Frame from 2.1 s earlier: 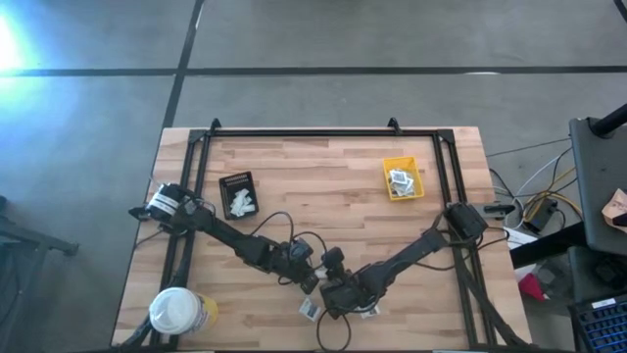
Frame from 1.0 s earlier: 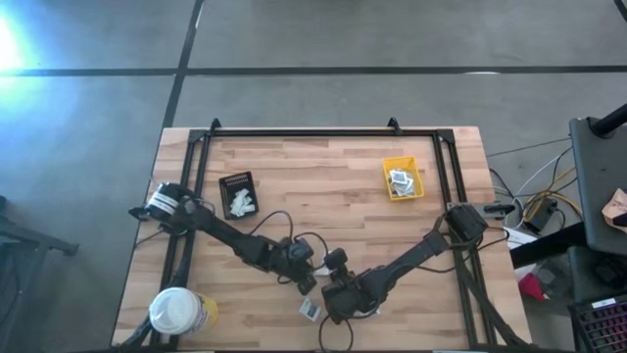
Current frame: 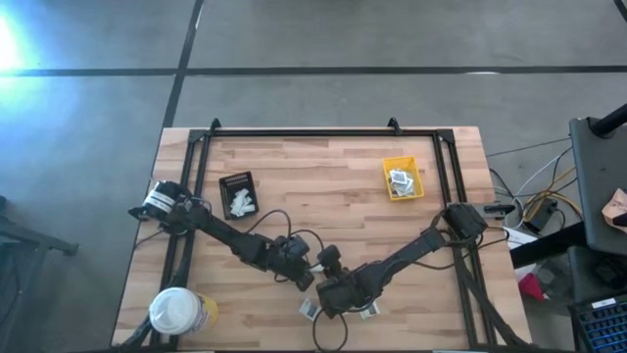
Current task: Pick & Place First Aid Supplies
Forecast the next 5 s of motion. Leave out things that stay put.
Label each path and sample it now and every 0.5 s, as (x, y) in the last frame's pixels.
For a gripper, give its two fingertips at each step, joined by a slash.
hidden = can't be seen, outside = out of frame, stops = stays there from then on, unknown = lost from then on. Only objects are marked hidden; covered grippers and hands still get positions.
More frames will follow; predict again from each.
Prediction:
robot's left gripper: (309, 264)/(309, 264) (309, 264)/(309, 264) (309, 264)/(309, 265) (309, 265)/(309, 265) (308, 265)/(309, 266) (307, 261)/(311, 269) (307, 262)/(310, 269) (306, 266)/(309, 273) (304, 269)/(308, 276) stops

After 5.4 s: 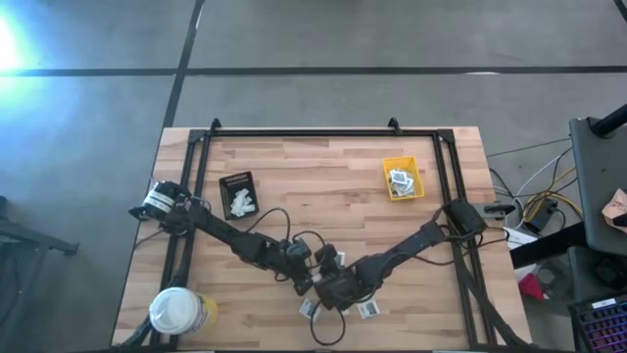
robot's left gripper: (302, 273)/(306, 279) (303, 273)/(307, 279) (298, 271)/(300, 280) (301, 270)/(303, 278) (297, 269)/(300, 277) (295, 271)/(299, 279) (295, 272)/(298, 278) (296, 273)/(297, 276) (298, 271)/(298, 271) (283, 258)/(283, 258) (282, 254)/(282, 254)
robot's right gripper: (322, 277)/(320, 272) (320, 278)/(318, 273) (322, 282)/(319, 276) (320, 286)/(317, 281) (318, 285)/(315, 279) (317, 281)/(314, 276) (315, 272)/(314, 269) (314, 275)/(312, 271) (315, 273)/(314, 270) (316, 270)/(316, 270) (323, 260)/(323, 260)

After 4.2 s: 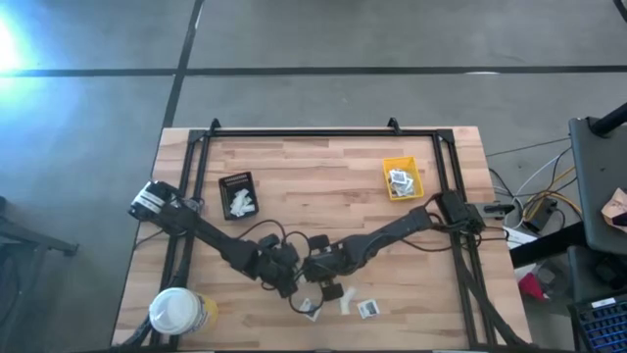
robot's left gripper: (294, 266)/(295, 266) (281, 256)/(281, 257) (282, 254)/(282, 254) (282, 253)/(282, 253) (280, 250)/(280, 250) (289, 249)/(292, 254) (298, 269)/(301, 278) (309, 271)/(311, 281) (310, 272)/(311, 274) (303, 272)/(303, 272) (283, 254)/(283, 254)
robot's right gripper: (316, 272)/(315, 271) (317, 270)/(317, 270) (328, 247)/(328, 247) (343, 213)/(343, 213) (343, 209)/(343, 208) (337, 240)/(337, 240) (316, 261)/(316, 261) (315, 263)/(315, 263) (316, 263)/(316, 263) (319, 263)/(319, 260) (327, 262)/(326, 252)

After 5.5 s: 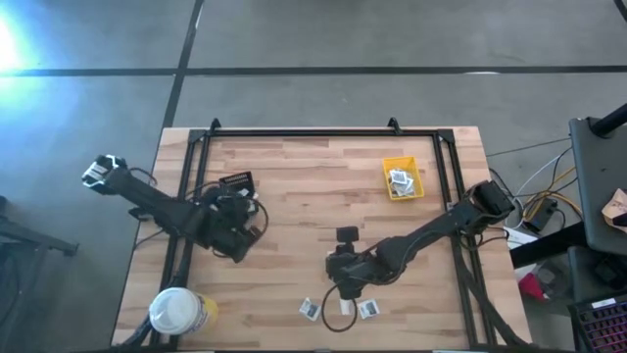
robot's left gripper: (250, 207)/(250, 207) (237, 197)/(237, 197) (242, 201)/(242, 201) (239, 199)/(240, 200) (234, 196)/(243, 202) (240, 192)/(248, 200) (265, 217)/(271, 227) (272, 247)/(276, 258) (257, 249)/(261, 259) (254, 252)/(259, 263) (252, 252)/(256, 262)
robot's right gripper: (331, 263)/(331, 255) (332, 264)/(332, 259) (332, 264)/(332, 258) (332, 265)/(332, 261) (337, 267)/(336, 262) (342, 268)/(342, 263) (347, 277)/(346, 272) (342, 267)/(342, 262) (335, 248)/(334, 243) (331, 243)/(330, 237) (329, 253)/(327, 248)

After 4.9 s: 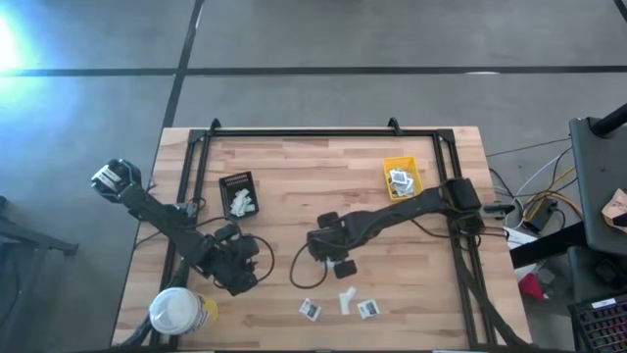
square white wipe packet: (335, 259) (335, 259) (334, 259) (334, 259) (334, 259) (335, 259) (337, 257) (340, 247) hidden hidden (403, 175)
robot's right gripper: (330, 252)/(328, 248) (329, 256)/(327, 251) (329, 256)/(328, 251) (327, 257)/(325, 251) (331, 257)/(329, 252) (331, 256)/(330, 253) (335, 253)/(335, 253) (338, 243)/(338, 243) (344, 213)/(344, 213) (376, 173)/(376, 173) (405, 164)/(405, 164)

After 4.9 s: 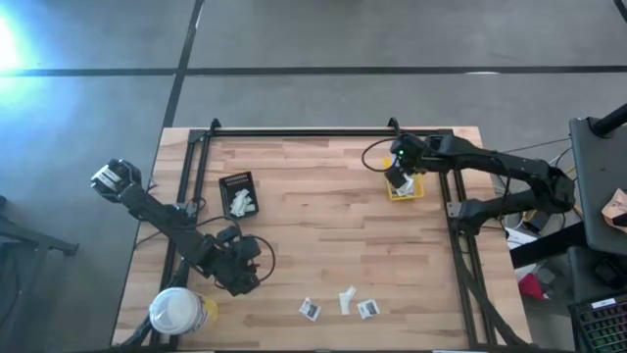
robot's left gripper: (255, 254)/(259, 265) (255, 255)/(260, 265) (255, 254)/(260, 265) (255, 255)/(260, 265) (273, 266)/(274, 279) (284, 276)/(284, 288) (297, 283)/(296, 296) (330, 278)/(328, 291) (342, 290)/(341, 297) (348, 298)/(348, 298) (346, 299)/(346, 299)
robot's right gripper: (403, 162)/(403, 162) (407, 171)/(407, 171) (409, 174)/(409, 174) (406, 173)/(410, 170) (401, 179)/(407, 175) (382, 214)/(386, 210) (365, 243)/(366, 239) (363, 249)/(364, 245) (364, 244)/(365, 241) stops

